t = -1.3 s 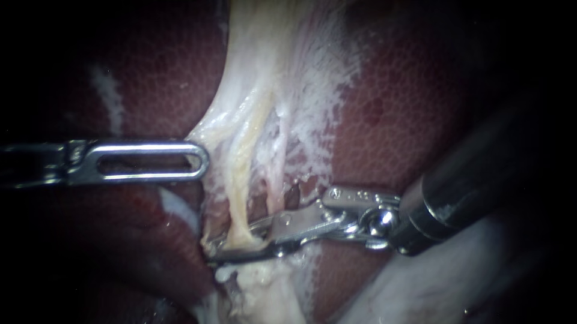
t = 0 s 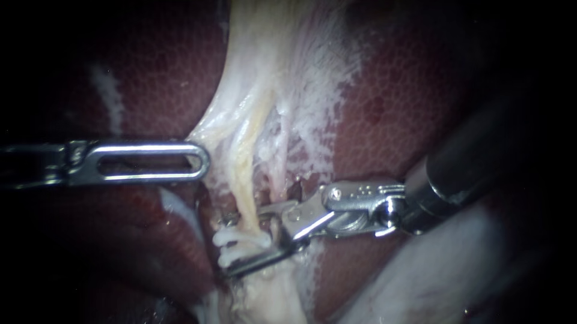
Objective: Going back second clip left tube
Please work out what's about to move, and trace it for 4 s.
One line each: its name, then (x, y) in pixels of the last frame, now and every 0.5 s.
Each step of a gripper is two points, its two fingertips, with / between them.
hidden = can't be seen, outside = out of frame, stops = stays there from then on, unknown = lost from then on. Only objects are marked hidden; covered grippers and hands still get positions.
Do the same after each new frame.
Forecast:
white surgical clip: (242, 238) (245, 240) (245, 242) (245, 242) (249, 242) (253, 241) (257, 241) (263, 240) (263, 240)
pale gallbladder neck with tubes: (252, 128) (252, 128) (252, 128) (252, 128) (254, 129) (257, 130) (261, 131) (271, 133) (271, 133)
left gripper: (209, 160)/(202, 163) (209, 162)/(202, 164) (207, 162)/(201, 165) (207, 162)/(201, 165) (213, 163)/(207, 166) (219, 165)/(212, 167) (232, 168)/(225, 170) (261, 177)/(254, 179) (259, 172)/(252, 175)
right gripper: (220, 221)/(225, 274) (240, 211)/(243, 266) (272, 202)/(279, 258) (316, 177)/(325, 237) (327, 170)/(336, 229) (338, 162)/(347, 222) (347, 156)/(356, 216) stops

